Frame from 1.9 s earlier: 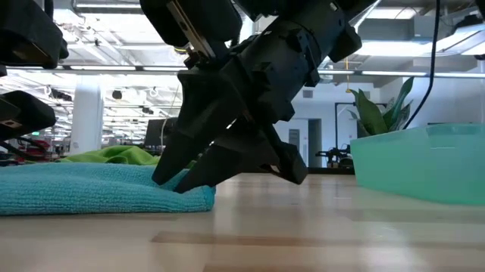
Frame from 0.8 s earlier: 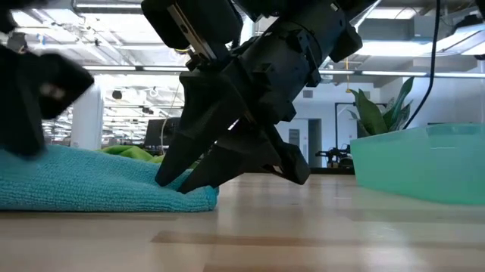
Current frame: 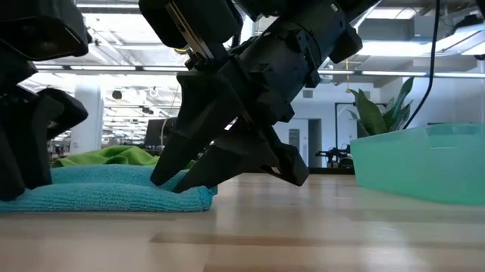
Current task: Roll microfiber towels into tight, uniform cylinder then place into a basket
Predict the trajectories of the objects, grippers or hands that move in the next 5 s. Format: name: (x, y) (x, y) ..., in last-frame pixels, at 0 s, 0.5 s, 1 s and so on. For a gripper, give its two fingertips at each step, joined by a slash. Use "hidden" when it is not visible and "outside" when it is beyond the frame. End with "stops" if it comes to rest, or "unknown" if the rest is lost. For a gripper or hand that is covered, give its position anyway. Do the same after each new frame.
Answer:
left gripper: (11, 199)/(41, 189) (5, 174)/(37, 169) (5, 193)/(32, 185) (3, 193)/(30, 186) (0, 113)/(42, 121) (18, 188)/(44, 180) (13, 165)/(41, 157) (27, 180)/(55, 170) (41, 198)/(68, 186) stops
right gripper: (154, 184)/(175, 192) (155, 184)/(176, 193) (154, 184)/(175, 192) (154, 184)/(175, 192) (154, 184)/(175, 193) (154, 184)/(175, 193) (154, 184)/(176, 193) (155, 184)/(176, 193) (151, 182)/(174, 194) (141, 170)/(171, 194) (191, 79)/(199, 105)

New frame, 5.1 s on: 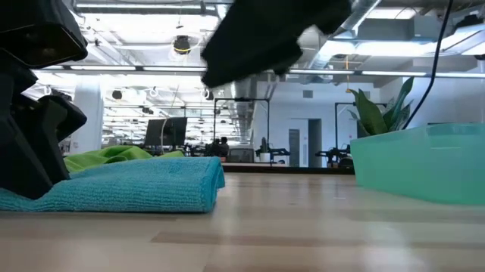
blue microfiber towel: (95, 187) (95, 187) (95, 187) (95, 185) (93, 186) (91, 186) (90, 186) (87, 187) (72, 194) (63, 197) (69, 179)
left gripper: (39, 199)/(66, 186) (39, 199)/(66, 186) (37, 199)/(65, 185) (27, 198)/(60, 183) (17, 197)/(57, 181) (7, 195)/(54, 179) (2, 187)/(31, 174) (0, 182)/(18, 173) (0, 177)/(8, 177) (0, 174)/(0, 180) (0, 154)/(0, 165)
right gripper: (204, 57)/(206, 84) (165, 95)/(172, 102) (173, 170)/(170, 161) (196, 174)/(198, 160) (181, 189)/(186, 173) (166, 203)/(174, 186) (165, 203)/(173, 189) (158, 199)/(168, 188) (112, 183)/(134, 184) (88, 171)/(117, 181) (121, 146)/(144, 160)

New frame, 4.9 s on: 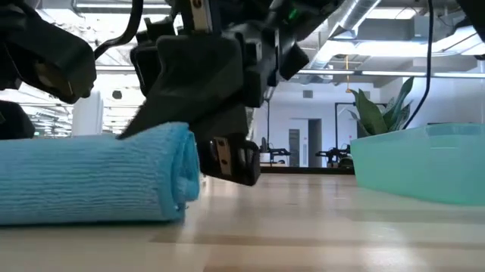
left gripper: (0, 151)/(0, 163) (0, 163)/(0, 172) (0, 168)/(0, 176) (0, 162)/(0, 170) (0, 125)/(0, 136) (0, 147)/(0, 155) (0, 169)/(0, 174) (0, 178)/(0, 181) stops
right gripper: (115, 142)/(140, 157) (142, 160)/(158, 169) (141, 169)/(156, 177) (139, 177)/(155, 183) (139, 177)/(154, 183) (137, 175)/(153, 182) (135, 174)/(152, 182) (121, 174)/(158, 179) (122, 158)/(167, 178) (162, 106)/(184, 132) (116, 81)/(139, 105)

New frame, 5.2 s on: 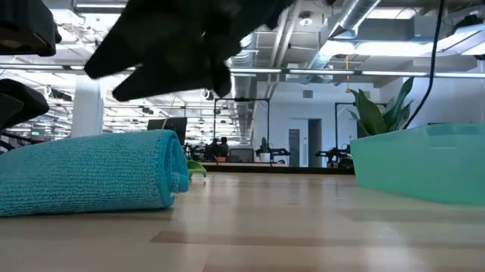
blue microfiber towel: (74, 175) (72, 182) (70, 189) (62, 191) (62, 191) (62, 192) (60, 191) (62, 191) stops
left gripper: (0, 178)/(0, 181) (0, 178)/(0, 181) (0, 178)/(0, 181) (0, 178)/(0, 181) (0, 178)/(0, 180) (0, 171)/(0, 172) (0, 146)/(0, 153) (0, 147)/(0, 155) outside outside (0, 144)/(0, 151)
right gripper: (88, 74)/(115, 97) (111, 128)/(140, 145) (135, 181)/(165, 193) (102, 181)/(144, 198) (124, 186)/(148, 196) (123, 186)/(147, 196) (122, 185)/(146, 197) (125, 186)/(149, 198) stops

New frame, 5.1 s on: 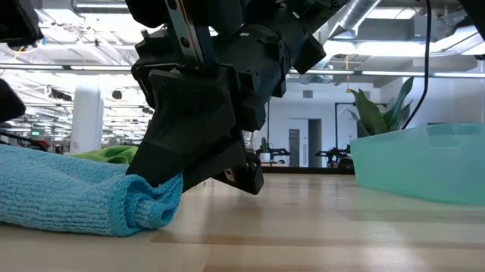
blue microfiber towel: (64, 192) (64, 193) (64, 193) (76, 193) (134, 161) (213, 111) (284, 89) (337, 93) (383, 108) (429, 124) (451, 137)
left gripper: (0, 144)/(0, 151) (0, 168)/(0, 175) (0, 177)/(0, 182) (0, 170)/(0, 176) (46, 131)/(55, 131) (127, 82)/(146, 75) (219, 70)/(226, 68) (282, 78)/(288, 75) (333, 95)/(339, 92) (384, 112)/(389, 109) (411, 124)/(417, 121)
right gripper: (127, 187)/(152, 199) (127, 187)/(152, 199) (127, 187)/(152, 199) (156, 188)/(177, 197) (235, 156)/(244, 154) (321, 107)/(318, 94) (357, 83)/(353, 73) (395, 88)/(391, 78) (436, 103)/(433, 94) (477, 118)/(476, 110) (483, 129)/(483, 121)

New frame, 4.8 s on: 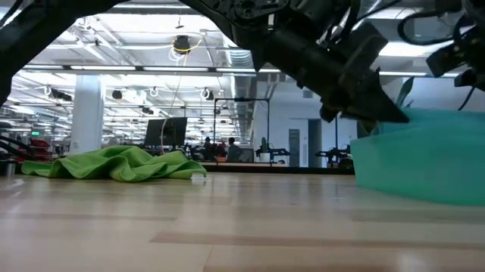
blue microfiber towel: (447, 134) (457, 141) (462, 144) (461, 151) (460, 159) (459, 163) stops
left gripper: (405, 123)/(410, 120) (421, 126)/(428, 123) (426, 126)/(434, 122) (418, 125)/(428, 119) (410, 123)/(421, 115) (389, 116)/(400, 106) (350, 100)/(360, 88) (311, 84)/(319, 70) (265, 94)/(271, 82) (213, 122)/(220, 114) (162, 149)/(168, 146)
right gripper: (483, 127)/(483, 119) (483, 131)/(483, 125) (483, 131)/(483, 125) (483, 127)/(483, 120) (483, 122)/(483, 116) (477, 111)/(478, 105) (457, 91)/(460, 85) (436, 70)/(441, 64) (406, 64)/(412, 59) (369, 68)/(375, 64) (332, 72)/(338, 69)

